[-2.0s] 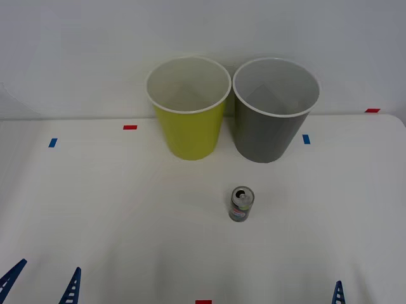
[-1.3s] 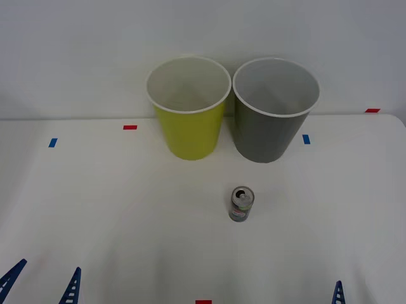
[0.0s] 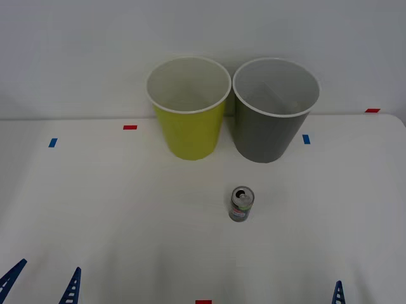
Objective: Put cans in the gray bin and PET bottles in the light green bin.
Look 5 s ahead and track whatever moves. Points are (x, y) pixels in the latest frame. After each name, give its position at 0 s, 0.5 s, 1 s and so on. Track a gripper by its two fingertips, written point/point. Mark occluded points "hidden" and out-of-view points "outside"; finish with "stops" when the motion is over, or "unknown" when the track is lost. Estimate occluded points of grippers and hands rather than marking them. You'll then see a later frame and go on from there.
robot's right gripper: (342, 284)/outside (342, 284)/outside (342, 284)/outside (342, 284)/outside (334, 291)/(398, 295) (316, 285)/(371, 273) (289, 266)/(336, 246) (275, 254)/(320, 234) (261, 236)/(303, 218) (244, 221)/(283, 202) (231, 216)/(268, 197)

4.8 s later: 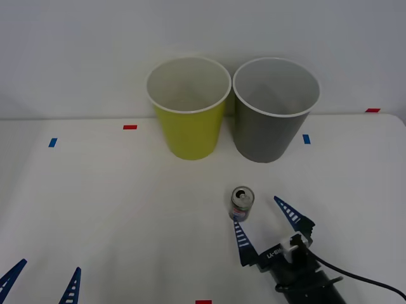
Pepsi can: (241, 204) (241, 204) (241, 204) (241, 204) (246, 202) (249, 201) (256, 192) (267, 178) (279, 141) (296, 93) (302, 56)
robot's right gripper: (236, 217)/(273, 198) (225, 210)/(262, 191) (222, 199)/(258, 183) (224, 199)/(260, 183) (230, 192)/(251, 184) (241, 188)/(245, 186) (246, 177)/(250, 176) (257, 163)/(260, 162) (266, 124)/(270, 122) (284, 74)/(288, 73) (297, 33)/(300, 32)

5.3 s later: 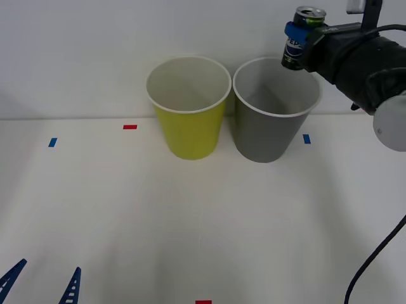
Pepsi can: (303, 38) (298, 45) (294, 44) (285, 59) hidden hidden hidden hidden hidden hidden hidden
robot's right gripper: (294, 20)/(297, 20) (290, 28)/(293, 27) (285, 27)/(289, 27) (277, 29)/(291, 26) (261, 28)/(304, 18) (278, 37)/(324, 25) (293, 104)/(340, 91) (299, 128)/(346, 120) (303, 159)/(352, 146) (302, 191)/(351, 178) (313, 216)/(364, 204)

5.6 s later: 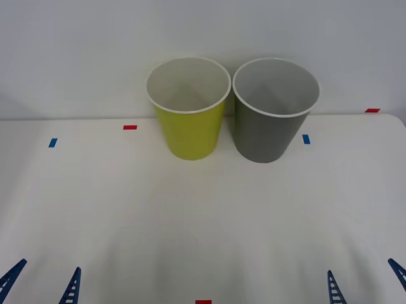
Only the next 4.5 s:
robot's right gripper: (333, 273)/(389, 262) (348, 283)/outside stops

